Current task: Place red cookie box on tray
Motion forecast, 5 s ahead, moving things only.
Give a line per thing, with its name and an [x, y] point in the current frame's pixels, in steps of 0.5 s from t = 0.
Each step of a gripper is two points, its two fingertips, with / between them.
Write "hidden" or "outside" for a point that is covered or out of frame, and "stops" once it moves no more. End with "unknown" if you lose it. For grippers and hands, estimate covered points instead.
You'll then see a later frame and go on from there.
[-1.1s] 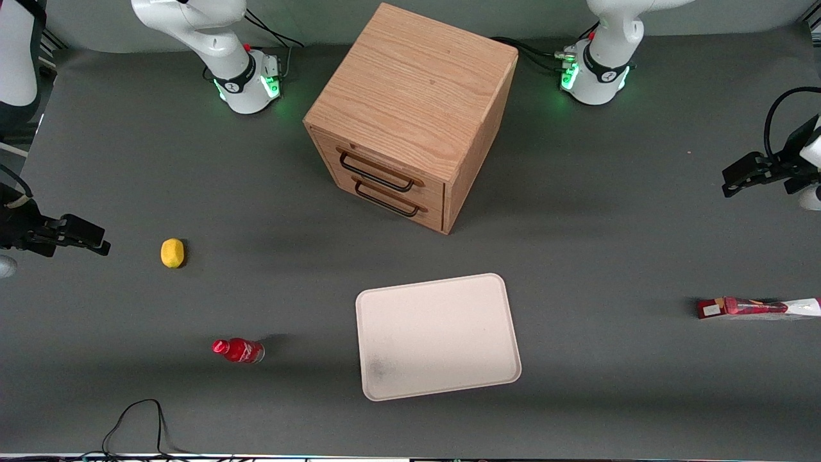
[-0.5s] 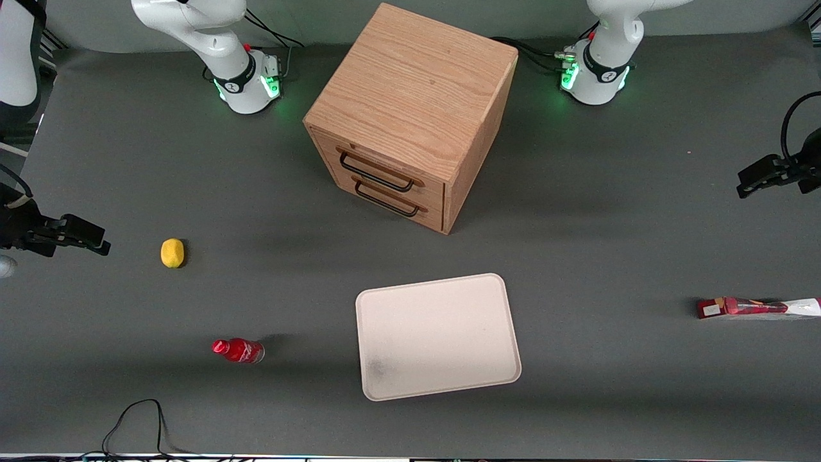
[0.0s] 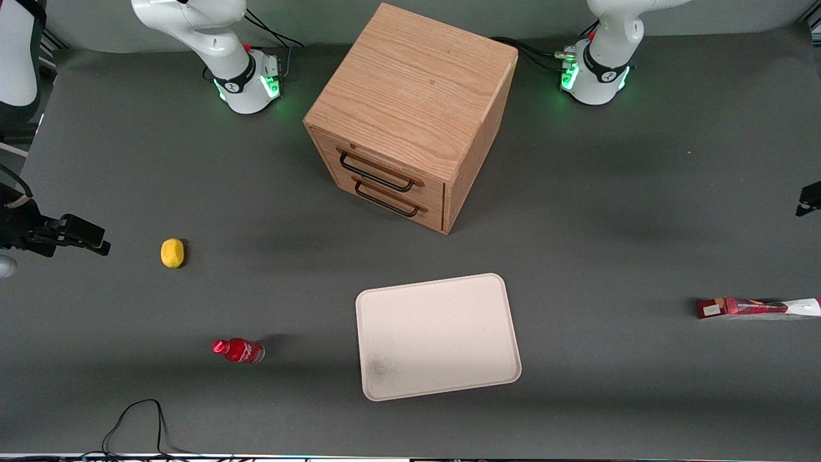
red cookie box: [761, 308] [761, 308] [761, 308] [761, 308] [761, 308] [762, 311] [760, 304] [678, 298] [596, 293] [525, 294] [499, 318]
gripper: [799, 212]/outside [806, 251]/outside [787, 278]/[804, 317] [773, 283]/[789, 320] [761, 294]/[770, 317] [768, 312]/[769, 313] [772, 299]/[773, 300] [736, 281]/[737, 281] [610, 281]/[612, 281] [517, 289]/[518, 289] [497, 315]/[499, 315]

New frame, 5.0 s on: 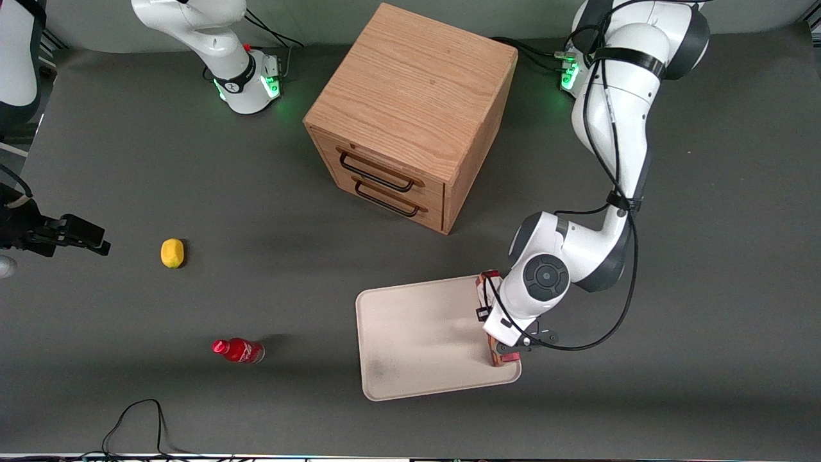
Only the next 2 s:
gripper: [497, 315]/[499, 315] [487, 319]/[506, 315] [508, 312]/[548, 303] [652, 251]/[703, 244] [712, 185]/[767, 182]

